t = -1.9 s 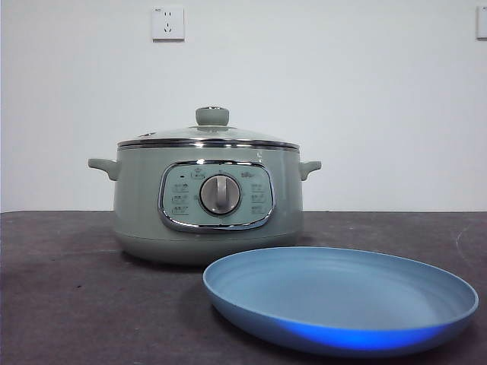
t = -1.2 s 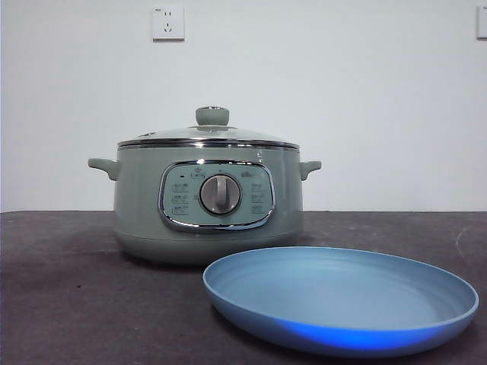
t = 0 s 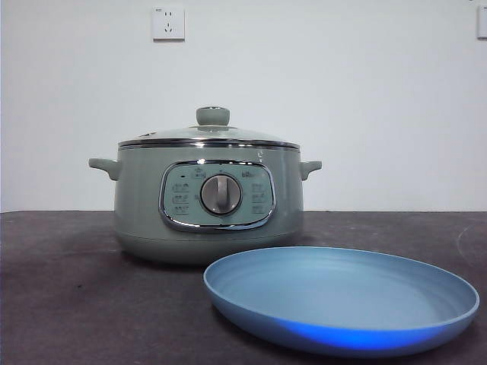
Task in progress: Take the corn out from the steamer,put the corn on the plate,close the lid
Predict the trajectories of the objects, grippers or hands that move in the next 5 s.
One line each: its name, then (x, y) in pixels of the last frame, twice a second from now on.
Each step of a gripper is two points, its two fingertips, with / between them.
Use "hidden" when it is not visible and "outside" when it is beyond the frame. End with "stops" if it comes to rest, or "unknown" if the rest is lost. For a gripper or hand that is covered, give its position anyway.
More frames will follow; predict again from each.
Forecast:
glass lid with knob: (208, 135) (208, 135) (208, 135) (208, 135) (208, 135) (208, 135) (208, 135) (207, 133) (200, 91) (146, 36) (111, 2)
left gripper: outside outside (119, 34)/(156, 0) (157, 72)/(202, 49) (184, 107)/(230, 94) (193, 124)/(242, 122) (205, 125)/(235, 124) (205, 124)/(234, 122) (193, 73)/(227, 68) outside outside

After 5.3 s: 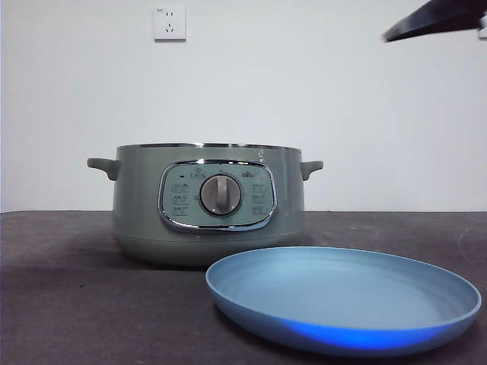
yellow corn cob: hidden hidden hidden hidden hidden hidden (309, 20) (370, 132) (365, 260) (362, 280) (360, 283)
right gripper: (335, 0)/(384, 39) (243, 19)/(300, 65) (182, 93)/(241, 119) (175, 174)/(230, 179) (177, 203)/(215, 206) (194, 162)/(222, 166) (273, 28)/(303, 35) (316, 144)/(356, 139) (311, 262)/(347, 251) (297, 240)/(353, 240) (296, 177)/(372, 195)

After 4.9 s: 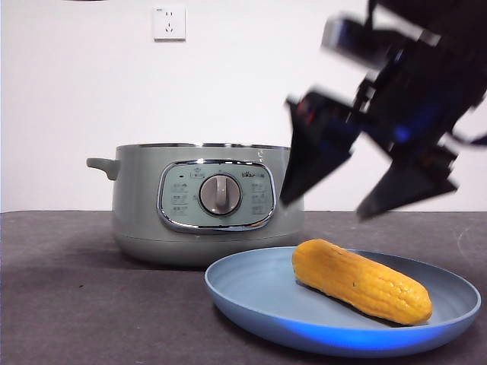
glass lid with knob: hidden (124, 10) (176, 56) (203, 103) (206, 122) (202, 130) (202, 132) (208, 135) stops
left gripper: outside outside (170, 38)/(205, 32) (197, 86)/(229, 81) (203, 109)/(233, 106) (200, 120)/(231, 118) (201, 121)/(231, 120) (205, 125)/(235, 123) (205, 125)/(237, 123) (192, 104)/(239, 98) (153, 54)/(194, 43)
right gripper: (284, 204)/(360, 216) (345, 75)/(419, 115) (419, 23)/(480, 73) (441, 18)/(485, 65) stops

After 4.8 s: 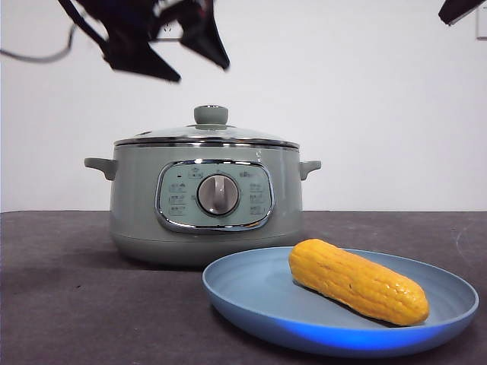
left gripper: (180, 79)/(227, 68) (119, 24)/(153, 12) (55, 22)/(74, 0) (49, 11)/(60, 0) outside outside outside outside outside outside outside
right gripper: (443, 21)/(485, 67) (443, 21)/(485, 67) (454, 32)/(485, 77) (473, 47)/(485, 92) outside outside outside outside outside outside outside

